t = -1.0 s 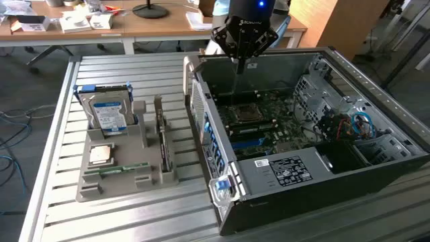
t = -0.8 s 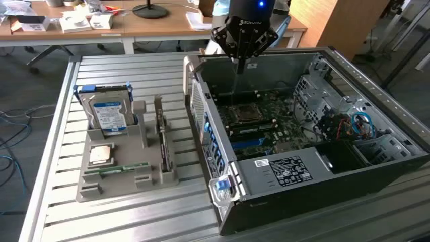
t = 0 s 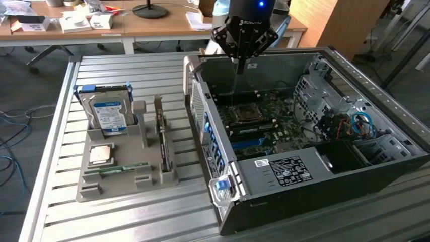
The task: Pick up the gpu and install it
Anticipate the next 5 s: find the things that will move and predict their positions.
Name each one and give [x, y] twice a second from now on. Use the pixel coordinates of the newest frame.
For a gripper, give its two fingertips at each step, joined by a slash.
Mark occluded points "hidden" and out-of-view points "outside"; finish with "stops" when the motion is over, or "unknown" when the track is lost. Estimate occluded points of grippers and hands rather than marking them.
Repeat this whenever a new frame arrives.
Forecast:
black two-finger robot gripper: [238, 73]/[241, 73] [234, 73]/[238, 73] [230, 73]/[234, 73] [227, 73]/[230, 73] [223, 73]/[226, 73] [219, 74]/[222, 74] [214, 74]/[218, 74] [210, 75]/[213, 75] [205, 75]/[208, 75] [200, 76]/[204, 76] [195, 76]/[199, 76]

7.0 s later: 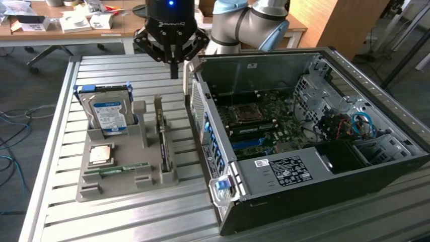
black two-finger robot gripper: [173, 78]/[176, 78] [168, 79]/[171, 79] [163, 79]/[166, 79] [160, 80]/[163, 80] [159, 80]/[162, 80] [158, 81]/[161, 81] [157, 82]/[161, 82] [158, 85]/[162, 85] [159, 89]/[162, 89] [159, 93]/[162, 93] [158, 95]/[162, 95]

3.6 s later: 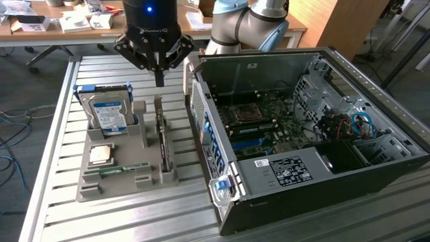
black two-finger robot gripper: [158, 86]/[162, 86] [159, 90]/[162, 90] [159, 93]/[162, 93] [158, 95]/[162, 95] [157, 96]/[160, 96] [157, 96]/[160, 96] [157, 96]/[160, 96] [156, 96]/[161, 96] [154, 96]/[163, 96] [151, 96]/[166, 95] [146, 96]/[170, 95]

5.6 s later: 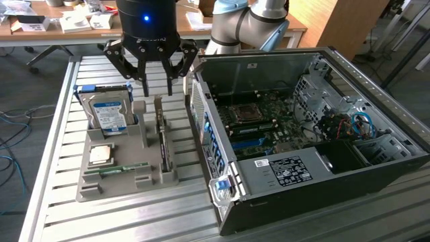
black two-finger robot gripper: [146, 96]/[170, 95] [147, 98]/[170, 97] [147, 101]/[170, 99] [148, 105]/[170, 103] [148, 108]/[171, 107] [149, 111]/[171, 110] [149, 114]/[171, 112] [150, 116]/[171, 115] stops

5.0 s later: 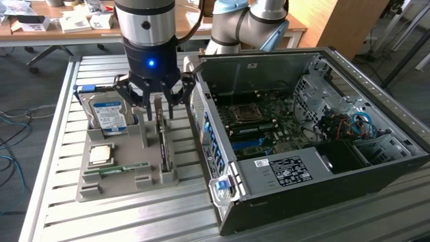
black two-finger robot gripper: [150, 120]/[171, 118] [150, 122]/[171, 121] [151, 124]/[171, 123] [151, 126]/[171, 125] [152, 126]/[172, 125] [153, 127]/[173, 125] [153, 129]/[173, 128] [153, 130]/[173, 129] stops

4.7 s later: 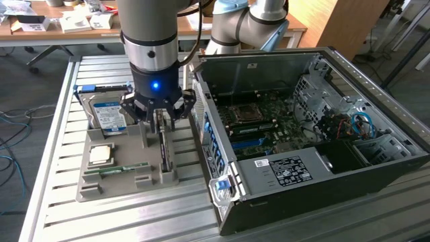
black two-finger robot gripper: [153, 132]/[173, 130] [153, 133]/[172, 131] [153, 134]/[172, 133] [153, 135]/[172, 134] [153, 136]/[172, 135] [153, 137]/[172, 136] [153, 138]/[172, 137] [153, 139]/[172, 138] stops

